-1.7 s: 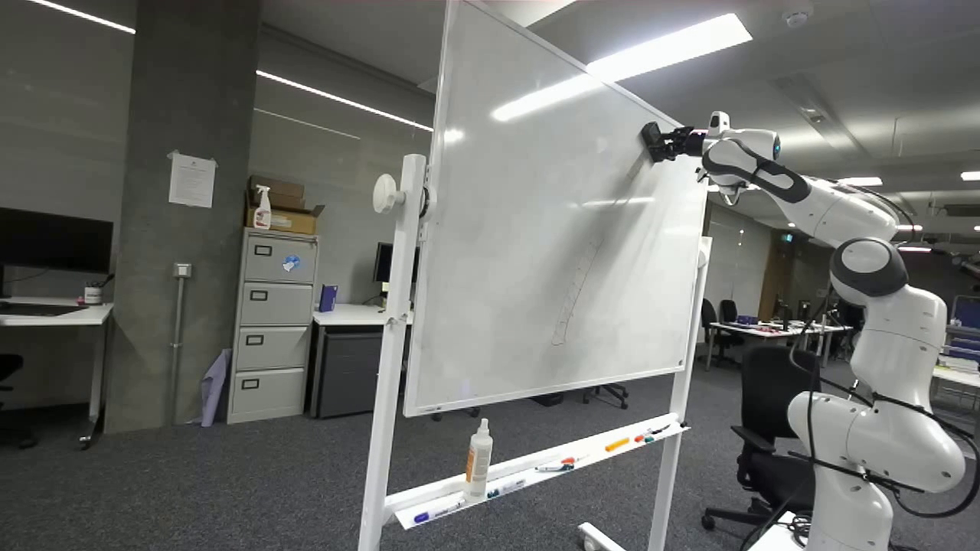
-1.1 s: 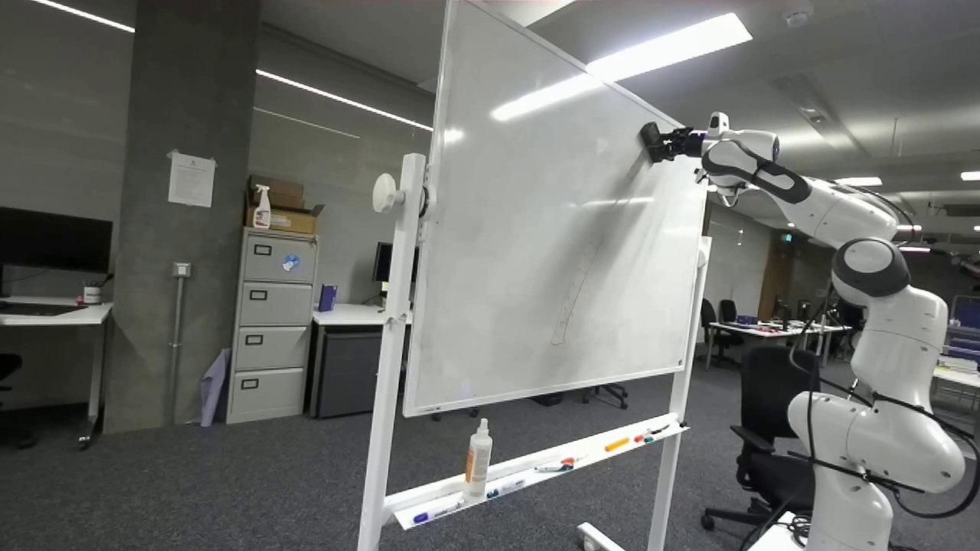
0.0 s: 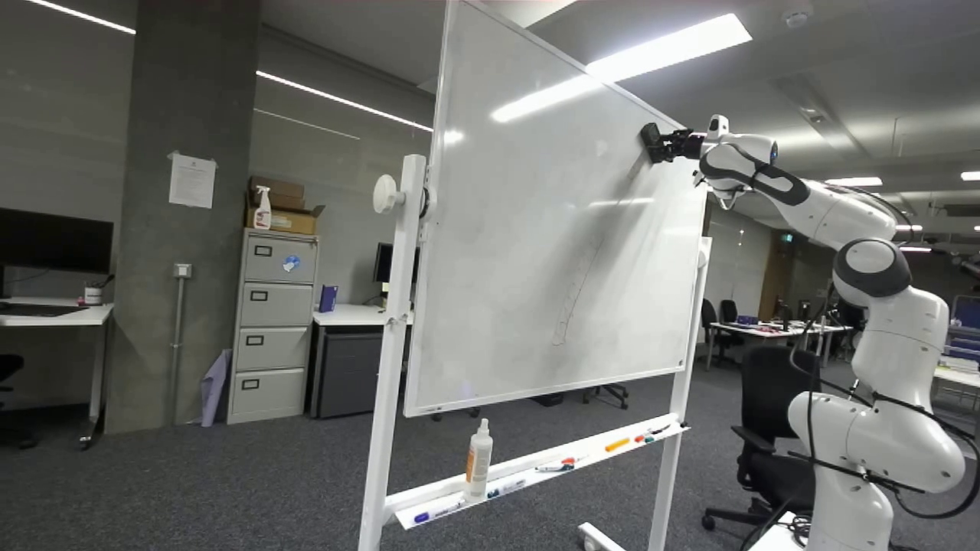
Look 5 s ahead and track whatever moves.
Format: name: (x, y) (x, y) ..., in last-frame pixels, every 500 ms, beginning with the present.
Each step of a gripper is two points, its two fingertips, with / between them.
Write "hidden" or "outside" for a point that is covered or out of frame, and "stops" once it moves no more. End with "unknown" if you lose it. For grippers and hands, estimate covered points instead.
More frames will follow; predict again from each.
gripper: (657, 138)/(648, 148) (658, 137)/(649, 147) (658, 137)/(649, 147) (658, 137)/(649, 147) (657, 138)/(648, 148) (647, 141)/(639, 152) (647, 142)/(640, 153) (654, 146)/(646, 155) (664, 154)/(655, 158) stops

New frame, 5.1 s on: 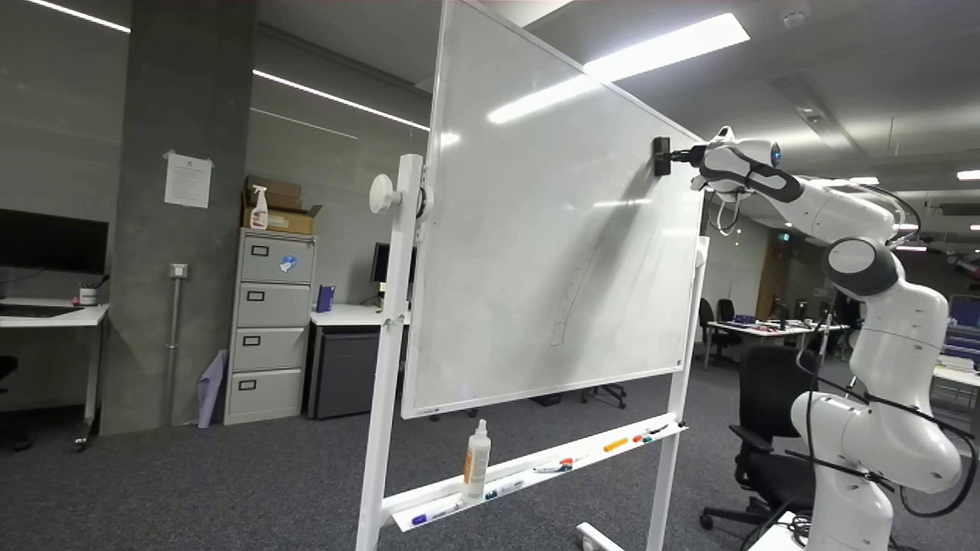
black whiteboard eraser: (661, 156) (645, 150) (627, 145) (616, 155) (627, 162) (644, 167) (650, 171) (636, 170) (615, 178) (611, 182) (608, 185)
gripper: (666, 156)/(656, 156) (649, 150)/(640, 151) (629, 142)/(621, 145) (618, 150)/(611, 156) (622, 163)/(614, 170) (643, 165)/(634, 171) (658, 168)/(648, 173) (640, 165)/(631, 171) (614, 176)/(607, 183) stops

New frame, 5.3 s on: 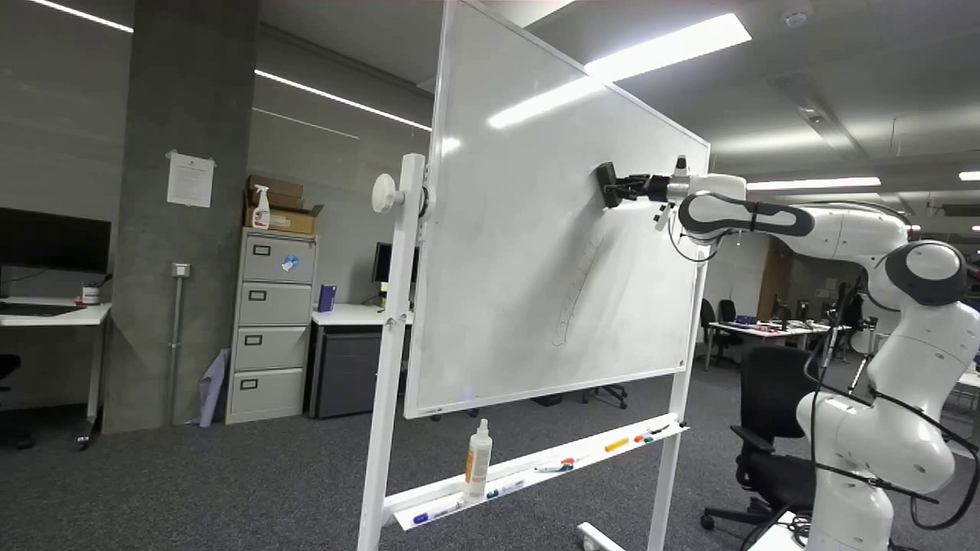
black whiteboard eraser: (608, 185) (600, 215) (599, 249) (615, 240) (611, 232) (596, 238) (586, 255) (581, 266) (594, 258) (594, 263) (586, 277)
gripper: (611, 181)/(604, 188) (599, 214)/(595, 222) (600, 243)/(596, 254) (620, 234)/(614, 245) (610, 221)/(605, 233) (597, 228)/(593, 241) (580, 256)/(578, 271) (579, 259)/(577, 274) (606, 240)/(601, 254) (586, 261)/(583, 275) (570, 285)/(568, 300)

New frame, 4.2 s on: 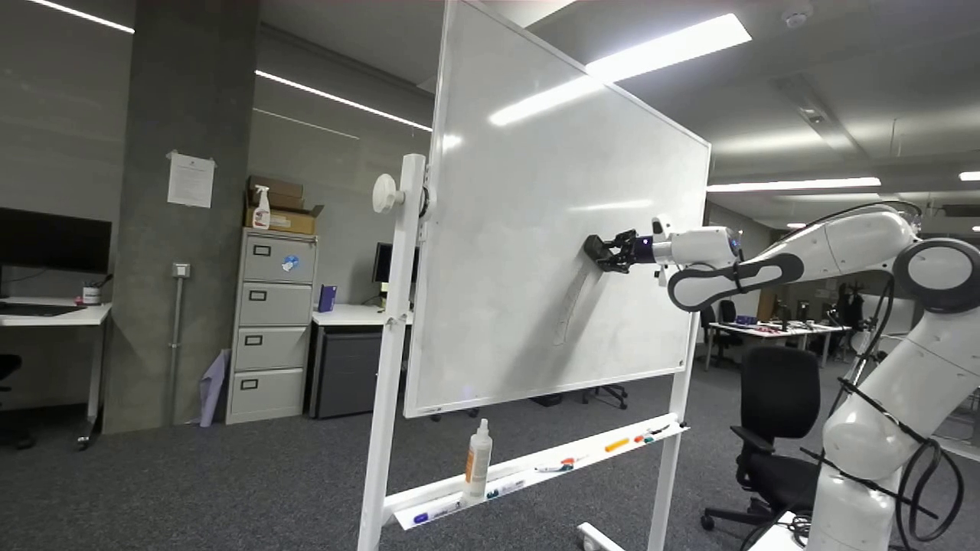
black whiteboard eraser: (599, 254) (591, 268) (583, 282) (582, 290) (590, 284) (588, 288) (577, 300) (564, 327) (556, 354) (553, 365) (557, 350)
gripper: (600, 246)/(596, 260) (577, 273)/(574, 287) (570, 290)/(568, 305) (581, 282)/(579, 296) (588, 280)/(585, 294) (588, 281)/(585, 294) (576, 292)/(574, 306) (561, 317)/(562, 332) (552, 352)/(554, 368) (547, 364)/(551, 380) (551, 355)/(556, 371)

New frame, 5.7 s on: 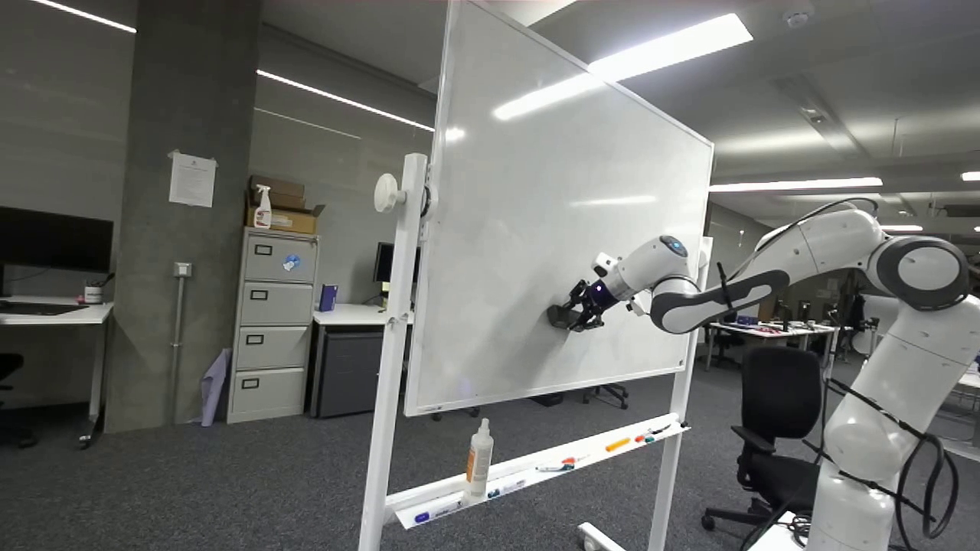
black whiteboard eraser: (565, 318) (568, 303) (567, 301) (566, 303) (559, 319) (558, 325) (555, 339) (553, 354) (553, 350) (556, 323) (558, 296)
gripper: (562, 311)/(567, 328) (567, 290)/(571, 307) (567, 290)/(571, 308) (566, 292)/(570, 310) (557, 311)/(562, 328) (556, 314)/(562, 331) (552, 330)/(559, 346) (549, 347)/(556, 363) (549, 346)/(557, 362) (553, 314)/(560, 331) (556, 278)/(562, 295)

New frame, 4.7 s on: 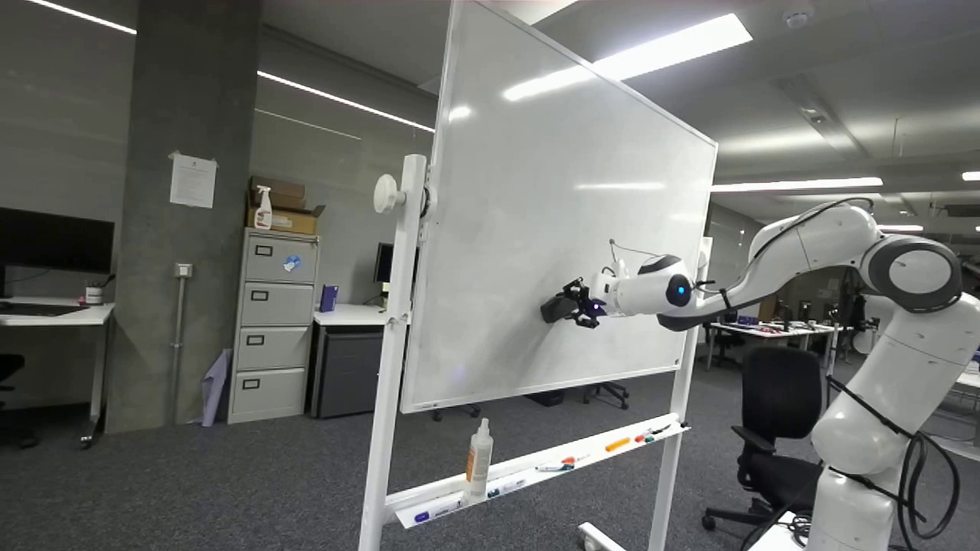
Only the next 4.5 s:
black whiteboard eraser: (557, 309) (559, 289) (553, 298) (550, 336) (550, 359) (553, 354) (553, 333) (546, 305) (537, 300) (536, 318)
gripper: (555, 298)/(561, 315) (556, 278)/(561, 295) (550, 289)/(555, 305) (540, 334)/(546, 351) (548, 352)/(556, 369) (549, 350)/(557, 367) (549, 325)/(556, 342) (543, 289)/(547, 307) (528, 291)/(533, 314) (526, 313)/(535, 341)

